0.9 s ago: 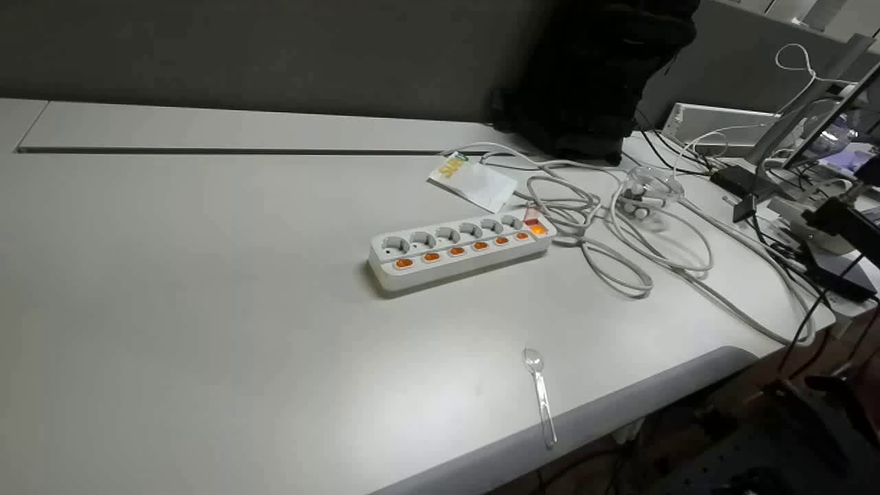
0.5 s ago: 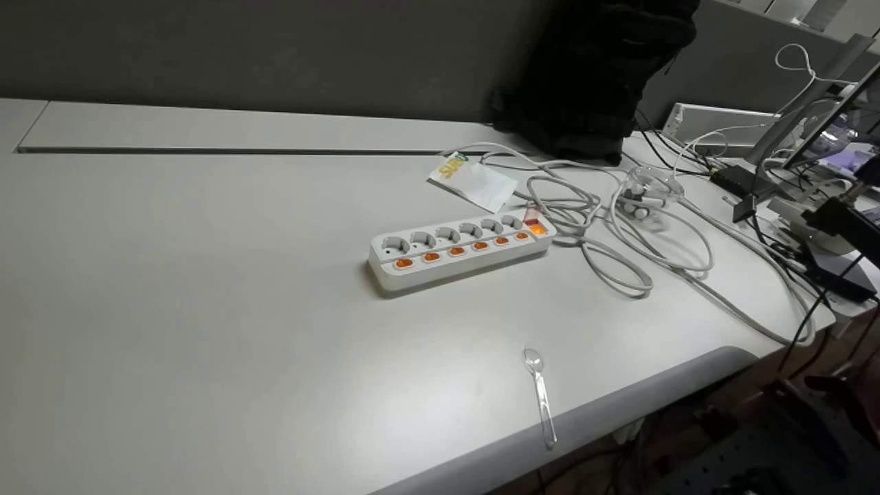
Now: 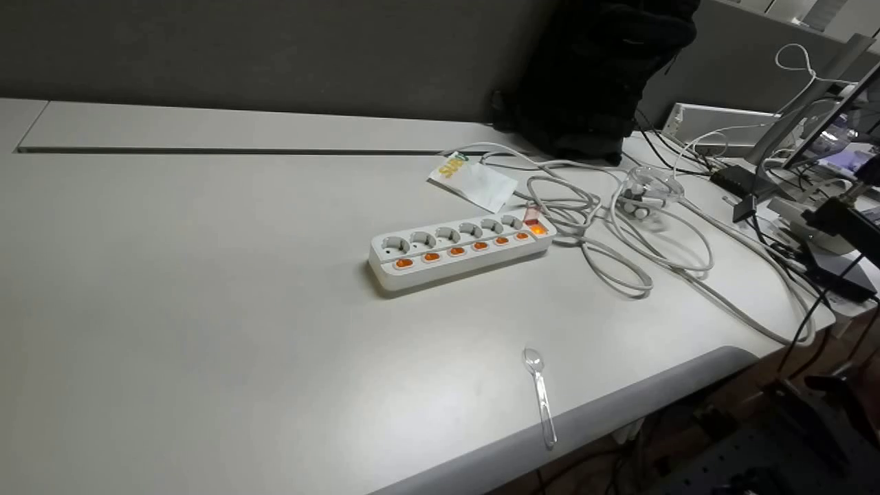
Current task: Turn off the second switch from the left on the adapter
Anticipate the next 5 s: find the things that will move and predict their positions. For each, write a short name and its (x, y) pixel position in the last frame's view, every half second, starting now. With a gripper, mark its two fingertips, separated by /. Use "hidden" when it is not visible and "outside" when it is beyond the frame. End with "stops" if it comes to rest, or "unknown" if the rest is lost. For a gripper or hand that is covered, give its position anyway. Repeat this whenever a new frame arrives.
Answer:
gripper: outside outside (673, 54)/(591, 75) (582, 147)/(559, 156) (555, 169)/(554, 170) (508, 173)/(508, 173) (436, 228)/(435, 228) (427, 244)/(426, 244) (420, 243)/(420, 243) (425, 254)/(424, 254) (429, 255)/(428, 255)

